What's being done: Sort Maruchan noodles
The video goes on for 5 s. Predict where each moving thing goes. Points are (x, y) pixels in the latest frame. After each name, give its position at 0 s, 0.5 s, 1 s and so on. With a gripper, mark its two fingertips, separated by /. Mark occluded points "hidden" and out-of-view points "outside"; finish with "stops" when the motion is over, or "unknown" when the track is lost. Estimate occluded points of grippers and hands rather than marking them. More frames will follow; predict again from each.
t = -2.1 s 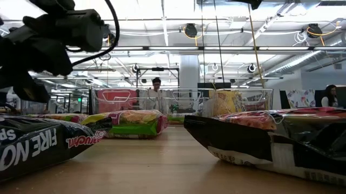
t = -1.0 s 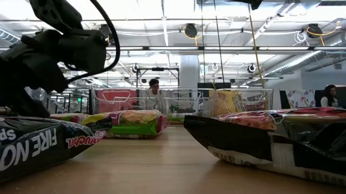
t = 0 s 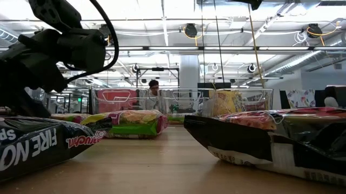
robot's left gripper: outside outside outside outside outside outside outside outside outside (5, 129)/(5, 129) (34, 125)/(34, 125)
robot's right gripper: outside outside outside outside outside outside outside outside (210, 11)/(209, 13) (210, 5)/(209, 7) (187, 17)/(186, 20)

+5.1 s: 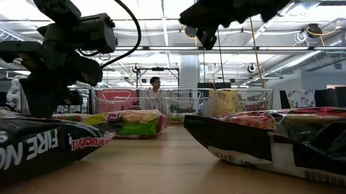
green and yellow Maruchan noodle packet: hidden (28, 123) (39, 116) (39, 116) (48, 112) (52, 110) (54, 110) (60, 108) (71, 105) (73, 103) (74, 102)
black Maruchan Fire noodle packet: (44, 145) (49, 146) stops
robot's left gripper: (37, 125)/(37, 125) (48, 124)/(48, 124) (72, 106)/(72, 106) (72, 105)/(72, 105) (86, 94)/(86, 94) (83, 94)/(83, 94) (83, 94)/(83, 94) (88, 92)/(88, 92) (98, 86)/(98, 86) (105, 76)/(105, 76) (106, 78)/(106, 78)
robot's right gripper: (179, 17)/(178, 20) (156, 35)/(156, 42) (148, 46)/(148, 53) (114, 55)/(115, 63) (95, 78)/(96, 87) (95, 80)/(97, 88) (98, 83)/(100, 90) (99, 84)/(101, 91) (99, 86)/(101, 93) (99, 86)/(101, 92) (101, 87)/(101, 87)

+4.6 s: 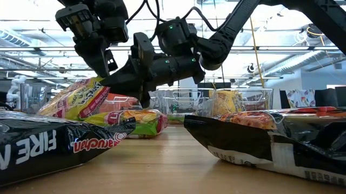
green and yellow Maruchan noodle packet: (74, 102) (74, 101) (86, 98) (110, 69) (147, 58) (176, 71) (188, 94) (191, 104) (189, 103) (188, 103) (185, 105)
robot's left gripper: (105, 76)/(105, 76) (107, 74)/(107, 73) (104, 41)/(103, 40) (75, 43)/(74, 42) stops
robot's right gripper: (100, 87)/(101, 90) (101, 85)/(101, 85) (106, 83)/(106, 83) (124, 43)/(124, 43) (152, 32)/(152, 32) (179, 51)/(179, 51) (190, 74)/(190, 74) (199, 90)/(199, 90) (196, 87)/(196, 87) (196, 86)/(196, 88) (186, 70)/(185, 73)

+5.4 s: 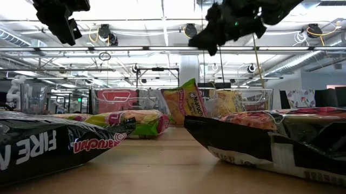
green and yellow Maruchan noodle packet: (127, 124) (127, 124) (127, 124) (127, 124) (127, 124) (127, 124) (127, 124) (126, 123) (126, 122) (130, 113) (144, 91)
robot's left gripper: (73, 45)/(72, 43) (67, 47)/(66, 46) (66, 48)/(65, 47) (66, 48)/(65, 47) (66, 48)/(65, 47) (66, 48)/(65, 47) stops
robot's right gripper: (188, 40)/(187, 44) (184, 29)/(183, 35) (187, 79)/(185, 82) (183, 114)/(180, 113) (175, 106)/(172, 104) (170, 119)/(166, 116) (166, 124)/(163, 121) (163, 119)/(160, 117) (162, 118)/(161, 117) (153, 103)/(153, 103) (151, 63)/(151, 63)

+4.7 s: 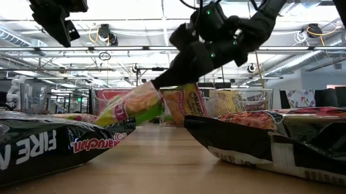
green and yellow Maruchan noodle packet: (132, 107) (151, 81) (166, 49) (177, 63) (188, 80) (192, 90) (194, 96) (192, 98) (190, 99) stops
robot's right gripper: (150, 85)/(150, 85) (154, 50)/(154, 50) (170, 24)/(170, 24) (180, 42)/(180, 42) (189, 59)/(189, 59) (197, 75)/(197, 75) (193, 72)/(193, 72) (202, 90)/(202, 90) (196, 88)/(196, 88) (195, 87)/(195, 87) (194, 86)/(194, 87)

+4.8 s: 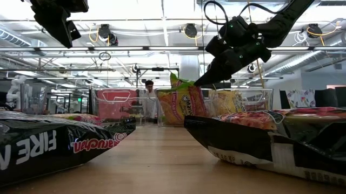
robot's right gripper: (194, 85)/(194, 85) (189, 77)/(189, 78) (187, 72)/(187, 72) (188, 57)/(189, 58) (190, 63)/(191, 65) (181, 68)/(182, 70) (175, 68)/(177, 71) (171, 59)/(173, 62) (173, 62)/(175, 65) (177, 84)/(179, 87) (179, 88)/(182, 91)

